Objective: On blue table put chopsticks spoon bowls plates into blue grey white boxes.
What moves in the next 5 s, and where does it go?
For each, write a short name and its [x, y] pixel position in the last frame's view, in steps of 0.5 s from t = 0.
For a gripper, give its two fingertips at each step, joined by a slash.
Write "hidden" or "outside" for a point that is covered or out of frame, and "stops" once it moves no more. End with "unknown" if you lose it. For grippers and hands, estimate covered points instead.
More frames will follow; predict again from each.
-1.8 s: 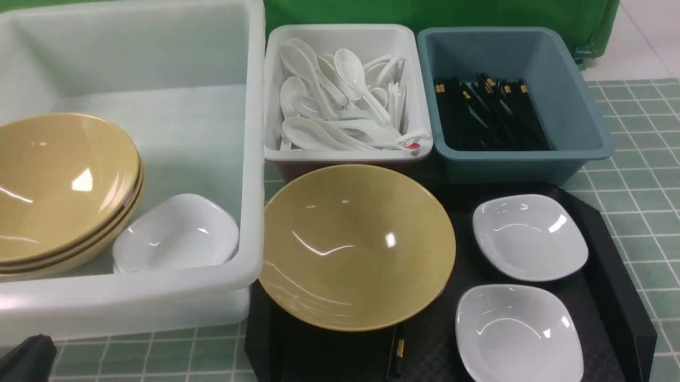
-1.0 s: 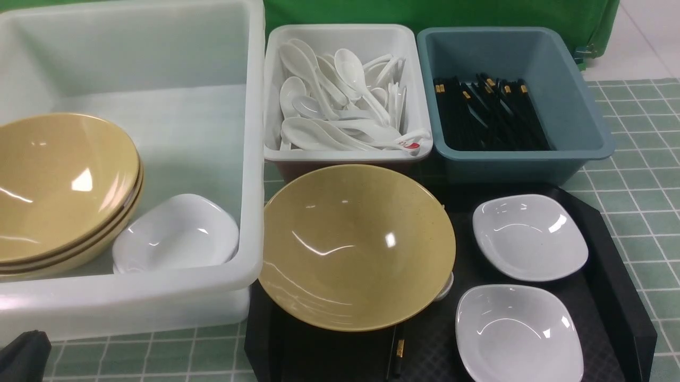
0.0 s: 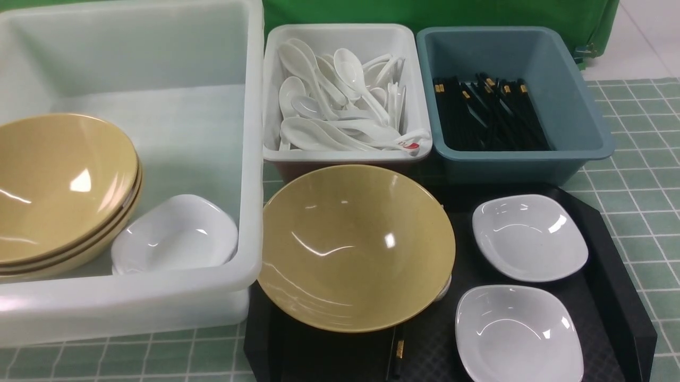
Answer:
large tan bowl: [357, 247] [357, 247] [357, 247] [357, 247] [374, 251] [378, 253] [388, 259] [401, 259] [316, 144] [83, 137] [39, 170]
small white dish: [520, 337] [520, 337] [520, 337] [520, 337] [520, 337] [520, 337] [522, 338] [529, 340] stops
white soup spoon: [416, 261] [416, 261] [416, 261] [416, 261] hidden hidden hidden hidden [453, 250] stops
black chopstick with gold band: [404, 295] [404, 295] [404, 295] [404, 295] [421, 296] [425, 296] [432, 296] [439, 296] stops
black chopstick with gold band: [409, 289] [409, 289] [409, 289] [409, 289] [425, 292] [429, 293] [436, 293] [443, 293] stops
robot's left gripper: outside outside [229, 169]/[230, 169] [388, 238]/[388, 239] [513, 260]/[513, 260] [325, 164]/[354, 182] [326, 212]/[361, 232] [347, 221]/[355, 226] [280, 79]/[281, 80] outside outside
robot's right gripper: outside outside [668, 339]/[671, 338] [635, 331]/[638, 329] [635, 325]/[638, 324] [636, 320]/[639, 318] stops

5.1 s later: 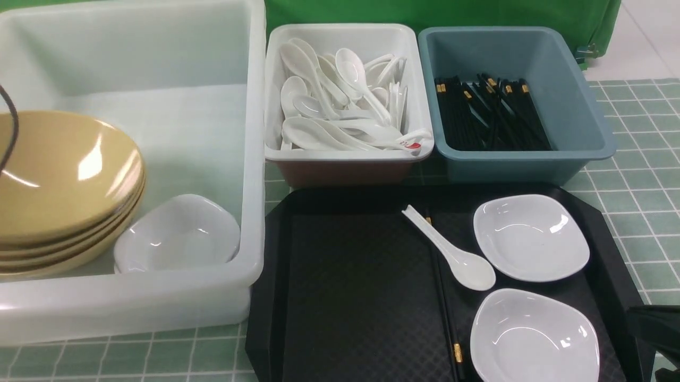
small white dish: [533, 341] [533, 341] [532, 336] [446, 188] [263, 155] [148, 224] [176, 238] stops
small white dish: [530, 238] [530, 238] [530, 238] [530, 238] [530, 238] [530, 238] [530, 238] [530, 238] [511, 257] [503, 261] [430, 246]
white soup spoon: [453, 250] [451, 252] [451, 252] [452, 251] [452, 251] [452, 251] [452, 251] [452, 251] [438, 257] [429, 261] [423, 264]
robot's right gripper: [635, 319]/[640, 317] [592, 338]/[633, 328] [567, 347]/[581, 348] [572, 157]/[577, 157] [198, 155]/[203, 151] [170, 191]/[176, 182] [243, 142]/[268, 106] [556, 249]/[566, 245] [472, 273]/[492, 263] [520, 244]/[553, 236] [544, 232]/[550, 231]

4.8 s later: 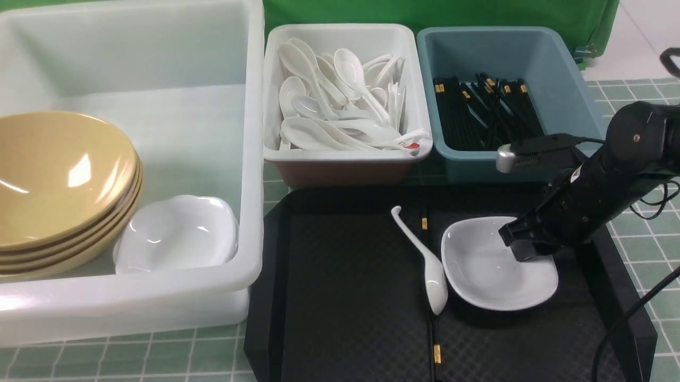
small white dish: [498, 263] [327, 220] [188, 189] [180, 212] [172, 235] stops
white soup spoon: [424, 263] [423, 265] [422, 266] [421, 266] [421, 266] [417, 271] [406, 206] [365, 142] [339, 129] stops
black chopstick with gold band: [428, 297] [428, 297] [428, 297] [428, 297] [428, 297] [420, 296] [413, 295] [413, 295] [413, 295] [430, 291] [448, 283]
black chopstick with gold band: [432, 294] [432, 294] [432, 294] [432, 294] [432, 294] [436, 293] [442, 293] [443, 294] [443, 294] [454, 297] [470, 279]
robot's right gripper: [516, 255]/[533, 251] [484, 88]/[490, 86] [212, 177]/[218, 173] [231, 167]/[260, 139] [445, 275]/[467, 265] [398, 278]/[422, 266] [403, 263]/[422, 251] [350, 52]/[372, 43] [382, 205]/[394, 197] [413, 329]/[415, 327] [479, 285]/[482, 282]

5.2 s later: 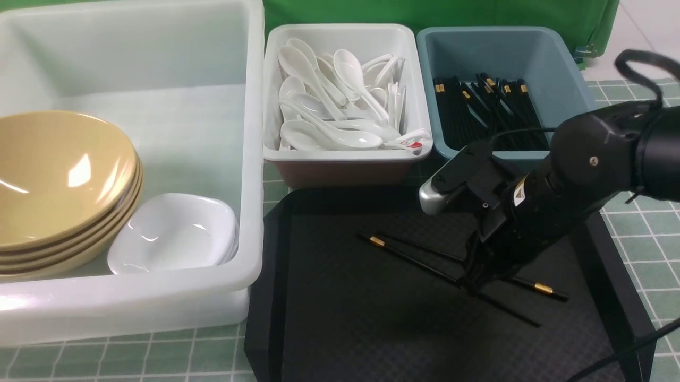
black chopstick with gold band: [448, 280] [453, 286] [456, 286] [457, 286] [458, 284] [462, 279] [469, 272] [476, 264] [482, 267] [511, 146] [509, 90]
black chopstick with gold band: [473, 266] [486, 255] [490, 256] [492, 257] [492, 257] [493, 256] [495, 254] [496, 251] stops
robot's right gripper: [468, 274]/[475, 266] [467, 298]/[469, 295] [509, 103]/[512, 100] [437, 303]/[449, 290] [438, 290]/[439, 288] [432, 281]/[439, 272] [438, 283]/[440, 281] [458, 257]/[472, 243] [458, 262]/[461, 259] [491, 82]/[495, 79] [486, 125]/[506, 115]

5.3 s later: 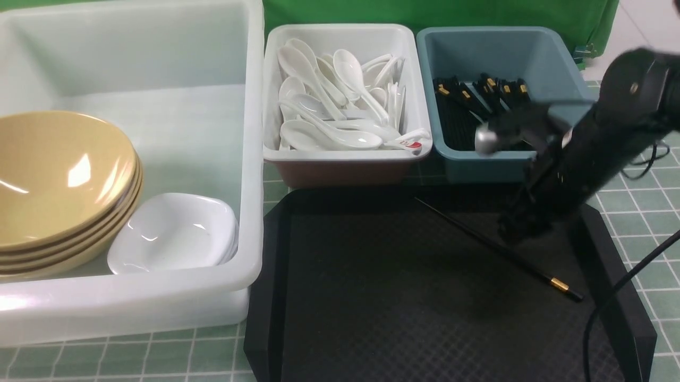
black chopstick with gold band: [498, 249] [478, 258] [502, 139] [514, 67] [502, 113] stops
robot's right gripper: [502, 240]/[520, 229] [479, 272]/[482, 269] [459, 191]/[462, 186] [492, 64]/[504, 58] outside outside outside outside outside stops

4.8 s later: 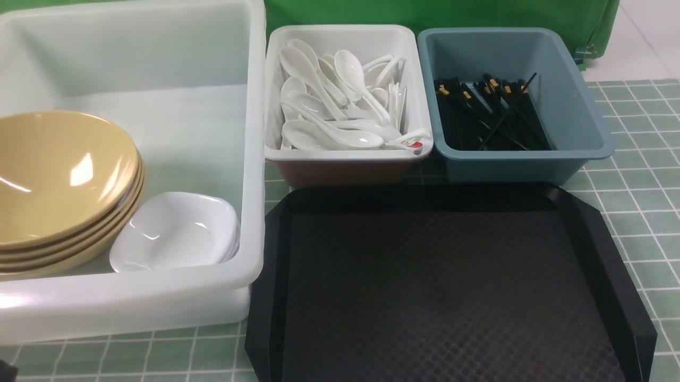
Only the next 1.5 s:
robot's left gripper: outside [45, 347]/[46, 347] stops

